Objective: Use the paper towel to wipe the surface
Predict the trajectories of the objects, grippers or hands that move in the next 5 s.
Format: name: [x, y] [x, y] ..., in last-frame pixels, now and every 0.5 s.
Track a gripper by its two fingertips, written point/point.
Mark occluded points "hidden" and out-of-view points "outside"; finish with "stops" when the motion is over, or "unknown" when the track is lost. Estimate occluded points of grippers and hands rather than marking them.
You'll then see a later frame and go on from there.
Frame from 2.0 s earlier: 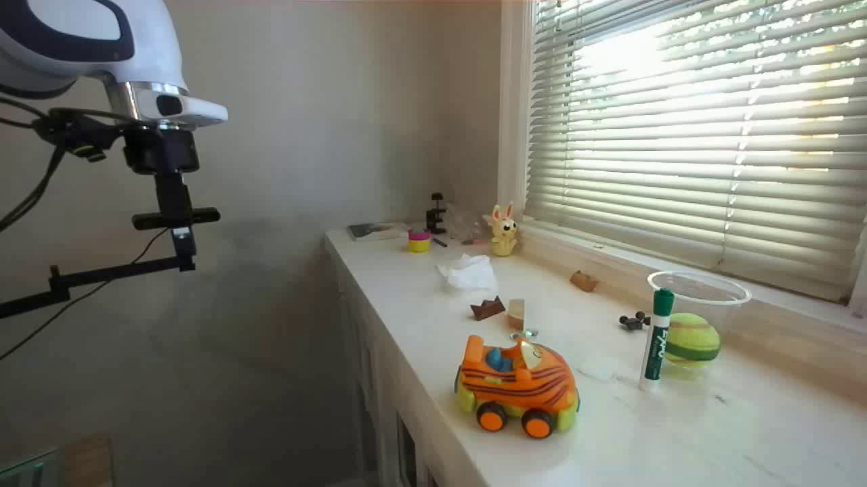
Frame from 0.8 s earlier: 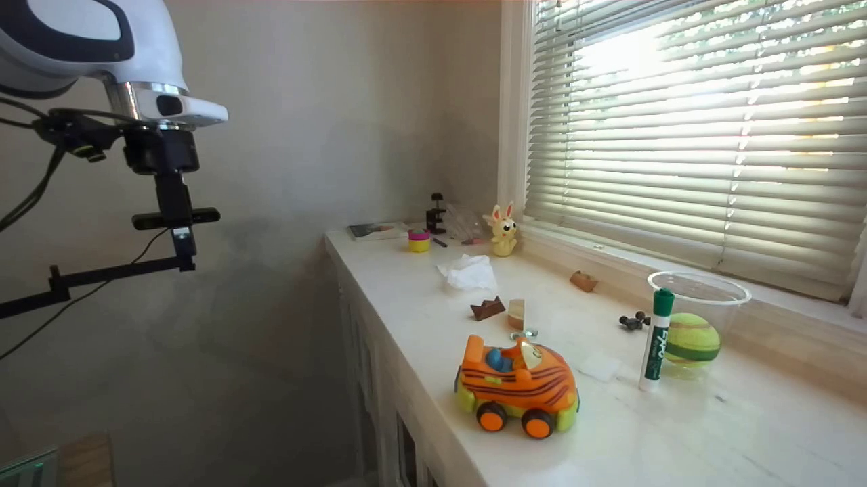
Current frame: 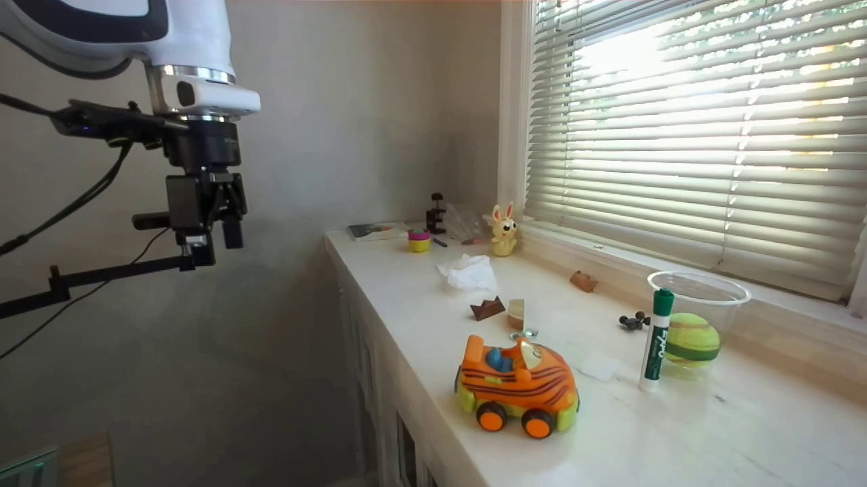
gripper: [207, 263]/[235, 248] [206, 272]/[241, 256] [211, 274]/[245, 258] [298, 258]/[310, 240] [312, 261]/[321, 242] [347, 238]/[344, 220] [432, 198]/[406, 177] [431, 199]/[405, 171] [433, 218]/[408, 190] [441, 229]/[414, 201] [463, 227]/[432, 200]

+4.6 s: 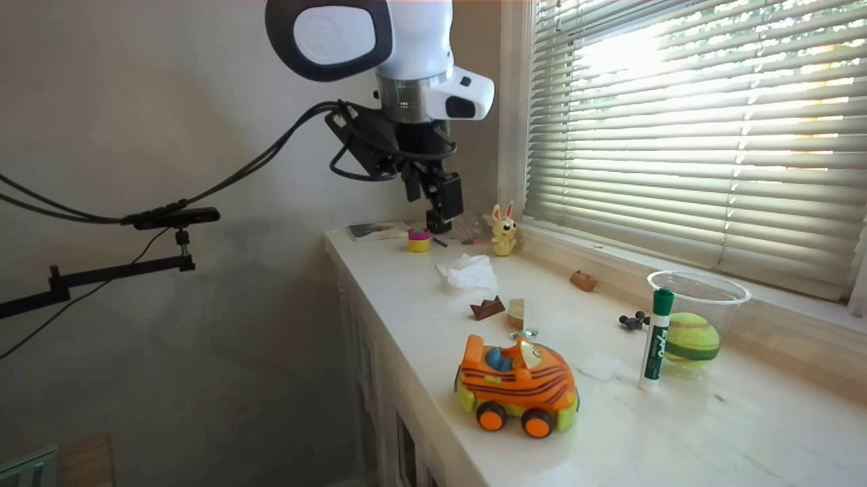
gripper: [443, 231]/[416, 202] [467, 226]/[435, 200] [482, 239]/[447, 219] [490, 234]/[453, 221] [491, 230]/[456, 218] [492, 231]/[457, 218] [480, 245]/[445, 230] [476, 267]/[442, 253] [475, 254]/[441, 243] [479, 259]/[444, 250] [492, 265]/[457, 257]

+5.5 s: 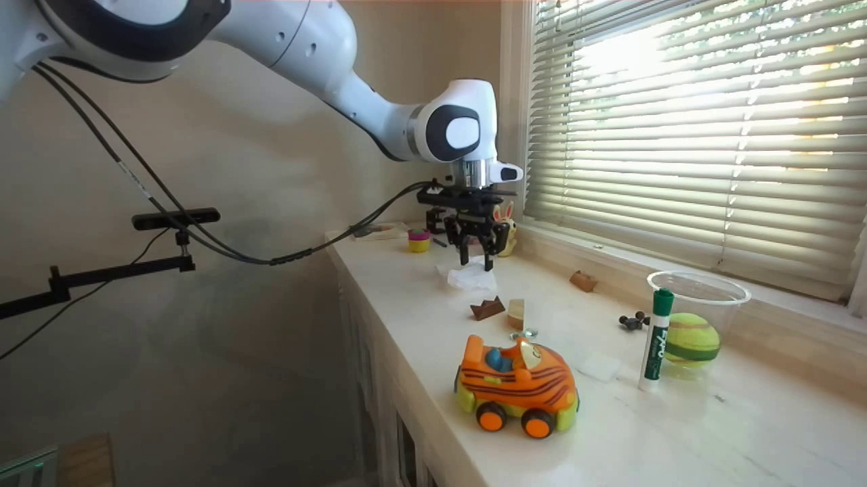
white paper towel: [469, 275] [464, 271] [463, 268] [458, 264] [451, 264] [448, 267] [447, 274] [446, 275] [443, 270] [444, 264] [449, 256]
gripper: [488, 269]/[465, 264] [478, 270]/[474, 269] [476, 268]/[474, 268] [469, 253]/[468, 253] [458, 267]/[456, 267] [466, 271]/[465, 271] [468, 279]/[466, 278] [456, 291]/[455, 290] [453, 282]/[452, 281] [462, 239]/[460, 239] [466, 220]/[464, 220]

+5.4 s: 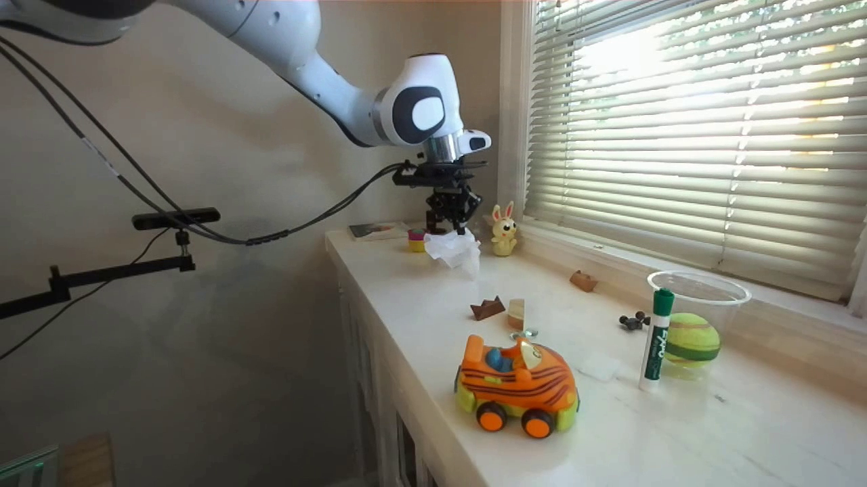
white paper towel: [454, 250] [457, 260] [457, 269] [447, 272] [430, 272] [423, 259] [432, 257] [447, 263] [463, 270] [459, 271] [453, 271]
gripper: [461, 235]/[460, 235] [460, 253]/[459, 253] [465, 269]/[463, 268] [454, 271]/[452, 270] [434, 271]/[433, 270] [426, 246]/[425, 245] [444, 226]/[443, 225] [467, 240]/[466, 240] [471, 265]/[470, 265] [457, 270]/[456, 269] [450, 267]/[449, 267]

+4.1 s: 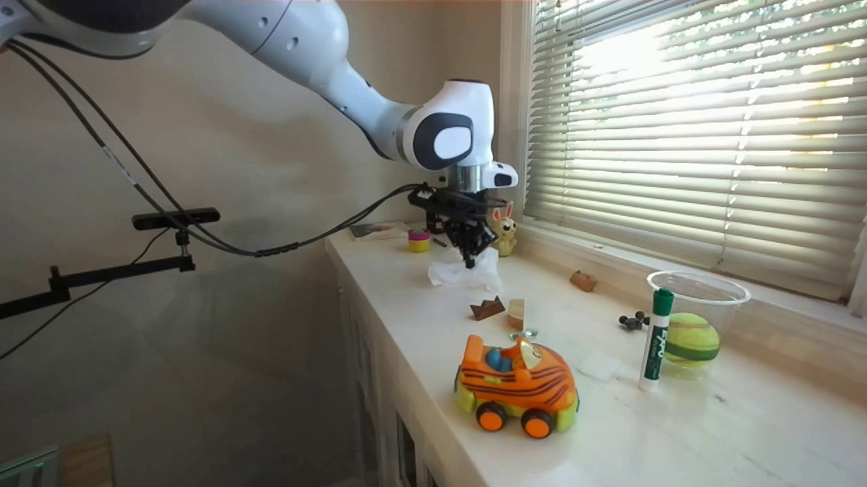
gripper: [469, 267]/[468, 267] [456, 270]/[454, 269] [450, 266]/[449, 265] [453, 249]/[438, 242] [453, 243]/[425, 229] [452, 240]/[424, 226] [452, 240]/[424, 226] [446, 242]/[419, 228] [418, 236]/[399, 222] [407, 233]/[387, 226] [448, 226]/[422, 226]

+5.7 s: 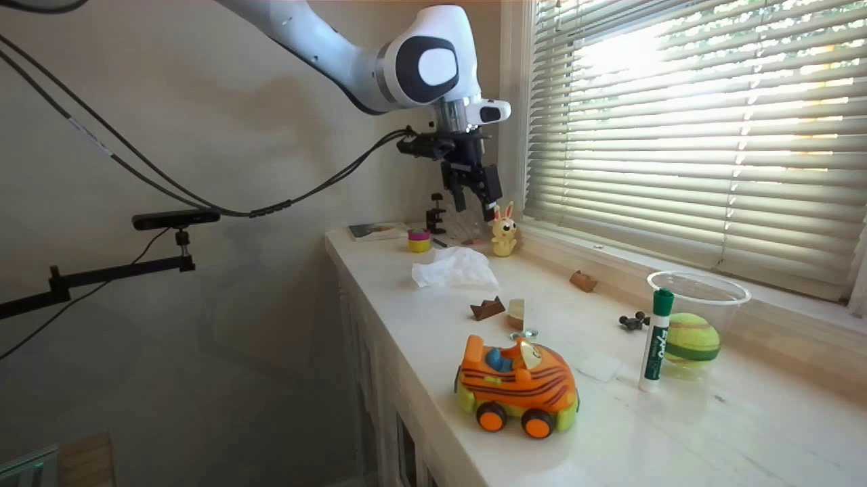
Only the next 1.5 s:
gripper: [489, 220]/[463, 211] [474, 228]/[452, 213] [459, 229]/[438, 214] [449, 229]/[430, 216]

